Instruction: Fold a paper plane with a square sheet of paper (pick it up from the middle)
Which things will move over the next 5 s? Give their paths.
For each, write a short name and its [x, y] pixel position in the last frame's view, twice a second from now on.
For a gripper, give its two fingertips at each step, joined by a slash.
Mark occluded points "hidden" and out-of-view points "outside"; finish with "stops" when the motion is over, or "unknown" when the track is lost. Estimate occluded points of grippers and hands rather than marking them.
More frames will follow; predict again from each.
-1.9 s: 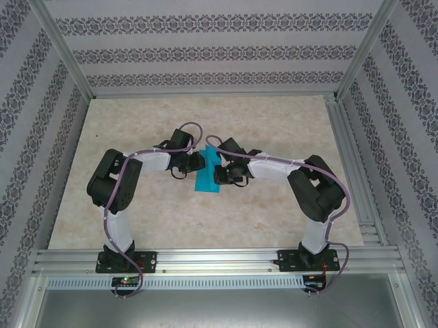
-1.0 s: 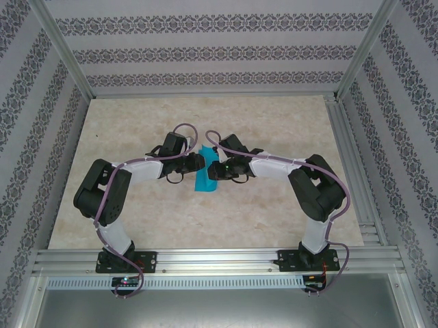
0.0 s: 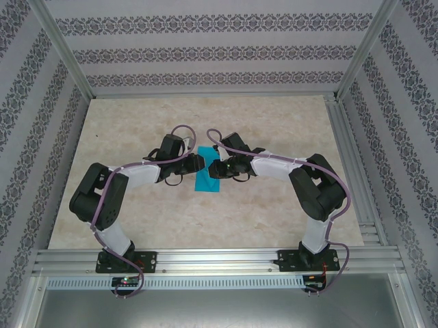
robot's left gripper: [200, 166]/[204, 164] [201, 172]/[205, 171] [192, 174]/[200, 171] [195, 187]/[200, 185] [200, 185]/[203, 183] [204, 182]/[207, 180] [207, 176]/[212, 174] [207, 176]/[212, 174] [209, 174]/[210, 174] [209, 174]/[209, 174] [210, 172]/[212, 171]

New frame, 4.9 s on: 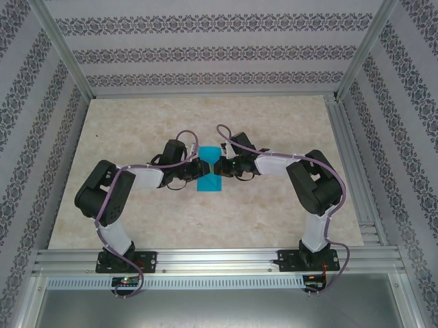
robot's right gripper: [214, 172]/[215, 173] [215, 173]/[217, 173] [217, 172]/[218, 172] [217, 173]/[219, 173] [218, 172]/[219, 172] [219, 171]/[220, 172] [219, 171]/[220, 171] [221, 170]/[222, 170] stops

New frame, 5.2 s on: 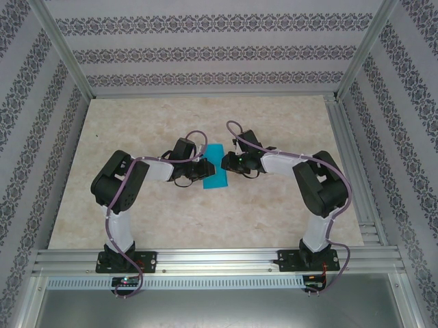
robot's right gripper: [223, 166]/[227, 168] [224, 170]/[229, 172] [222, 176]/[226, 176] [224, 177]/[225, 178] [225, 177]/[225, 177] [224, 175]/[227, 176] [221, 171]/[224, 172] [221, 180]/[222, 181] [225, 183]/[226, 184] [223, 178]/[225, 178] [221, 180]/[223, 180]

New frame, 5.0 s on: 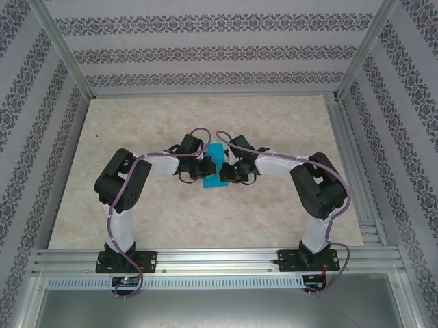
robot's left gripper: [214, 174]/[215, 173] [214, 173]/[215, 173] [217, 178]/[219, 177] [220, 178]/[222, 178] [219, 178]/[220, 178] [212, 171]/[213, 171] [206, 166]/[207, 166] [203, 162]/[205, 161] [208, 170]/[209, 169] [210, 168]/[212, 167] [203, 165]/[205, 165]

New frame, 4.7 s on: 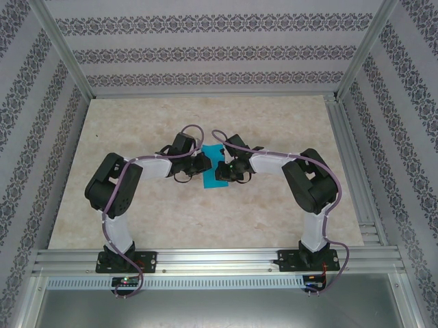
robot's right gripper: [216, 179]/[218, 179] [217, 179]/[219, 179] [216, 178]/[218, 178] [218, 179]/[220, 179] [223, 186]/[226, 187] [226, 184]/[229, 185] [222, 182]/[224, 182] [228, 183]/[231, 184] [218, 167]/[222, 168] [220, 165]/[224, 167] [227, 160]/[234, 162]

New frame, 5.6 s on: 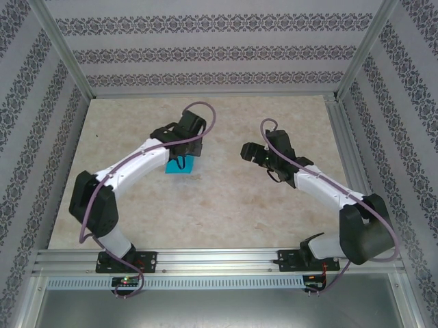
blue paper sheet: [181, 157] [185, 163] [193, 165] [210, 167] [220, 167] [220, 166] [221, 167] [214, 165] stops
robot's left gripper: [190, 145]/[192, 145] [198, 164]/[200, 164] [205, 168]/[212, 171] [215, 173]/[226, 176] [222, 158]/[237, 161] [192, 156]/[208, 153] [197, 160]/[210, 156] [202, 164]/[210, 161] [205, 169]/[210, 167] stops
robot's right gripper: [244, 150]/[261, 156] [254, 154]/[270, 162] [256, 154]/[272, 162] [256, 154]/[271, 162] [251, 155]/[265, 163] [221, 173]/[234, 178] [224, 183]/[225, 183] [219, 178]/[219, 178] [220, 178]/[223, 179] [224, 179]/[227, 181] [225, 180]/[226, 181]

